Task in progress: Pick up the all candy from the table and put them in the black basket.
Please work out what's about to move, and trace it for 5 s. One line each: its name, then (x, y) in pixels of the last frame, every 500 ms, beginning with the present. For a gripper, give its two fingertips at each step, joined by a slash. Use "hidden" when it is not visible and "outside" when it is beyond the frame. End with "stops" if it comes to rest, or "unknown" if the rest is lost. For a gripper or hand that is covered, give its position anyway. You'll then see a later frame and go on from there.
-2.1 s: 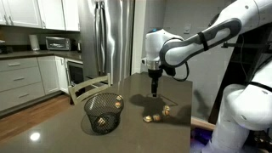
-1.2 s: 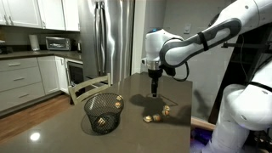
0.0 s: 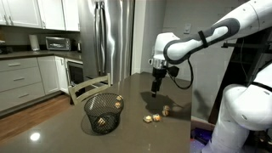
foil-wrapped round candy: (167, 108) (167, 108) (167, 108) (167, 108) (167, 108) (167, 108) (167, 108) (166, 108) (166, 108) (165, 107) (160, 102)
gripper: (158, 91)/(154, 97) (161, 93)/(158, 100) (166, 95)/(163, 102) (171, 100)/(168, 107) (171, 102)/(168, 109) (168, 101)/(166, 109) (167, 102)/(165, 108) (167, 104)/(166, 109) (167, 105)/(166, 109) (167, 106)/(166, 108) (162, 101)/(162, 103)

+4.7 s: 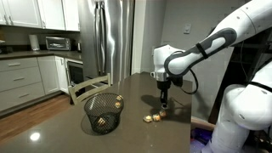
foil-wrapped round candy: (164, 106) (157, 99) (146, 92) (134, 92) (124, 97) (117, 100) (112, 113) (108, 123) stops
foil-wrapped round candy: (101, 122) (101, 122) (101, 122) (101, 122) (101, 122) (101, 122) (98, 122) (96, 122) stops
gripper: (166, 105)/(165, 107) (158, 97)/(157, 99) (148, 90)/(147, 92) (136, 90)/(135, 92) (124, 95)/(124, 97) (118, 97)/(119, 100) (118, 94)/(118, 101) (122, 88)/(122, 97) (128, 85)/(127, 93) (129, 91)/(128, 98) (124, 93)/(122, 100)

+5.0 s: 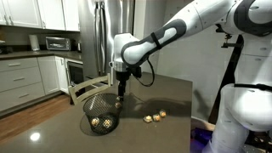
foil-wrapped round candy: (119, 98) (119, 98) (119, 98) (119, 98) (119, 98) (120, 98) (122, 98) (126, 98) stops
gripper: (124, 93)/(122, 100) (122, 89)/(119, 97) (123, 91)/(119, 98) (123, 93)/(118, 99) (121, 93)/(117, 99) (120, 96)/(118, 99) (118, 95)/(118, 96) (119, 90)/(118, 91) (123, 90)/(120, 94) (128, 92)/(124, 98) (130, 94)/(127, 100)

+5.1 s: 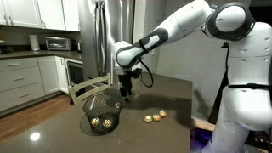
foil-wrapped round candy: (127, 99) (127, 99) (126, 99) (126, 99) (126, 97) (126, 94) (127, 88) (125, 84) (119, 88) (114, 98) (112, 118)
gripper: (130, 95)/(127, 101) (131, 94)/(127, 101) (129, 94)/(125, 101) (128, 97)/(126, 101) (127, 98)/(126, 100) (128, 94)/(127, 96) (128, 86)/(128, 87) (126, 81)/(126, 83) (119, 86)/(119, 88) (115, 91)/(115, 93) (114, 90)/(114, 96)

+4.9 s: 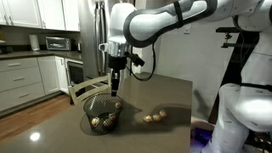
gripper: (114, 91)/(114, 96) (115, 88)/(115, 96) (121, 84)/(119, 92) (130, 84)/(128, 91) (142, 88)/(141, 95) (151, 93)/(150, 101) (156, 97)/(155, 104) (159, 98)/(158, 105) (160, 101)/(159, 108) (162, 104)/(161, 111) (163, 106)/(162, 114)

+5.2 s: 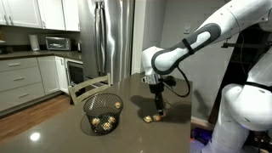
foil-wrapped round candy: (163, 113) (163, 114) (163, 114) (159, 107) (152, 100) (146, 100) (141, 97) (135, 94) (124, 93) (116, 102) (107, 111)
foil-wrapped round candy: (112, 120) (112, 120) (112, 120) (112, 120) (112, 120) (112, 120) (112, 120) (112, 120) (112, 120) (108, 119) (103, 118)
gripper: (162, 108)/(162, 115) (162, 112)/(161, 114) (161, 112)/(161, 114) (157, 106)/(157, 107) (151, 98)/(151, 100) (144, 98)/(144, 99) (139, 95)/(139, 97) (133, 92)/(133, 94) (123, 91)/(123, 93) (114, 97)/(114, 99) (113, 96)/(112, 102)

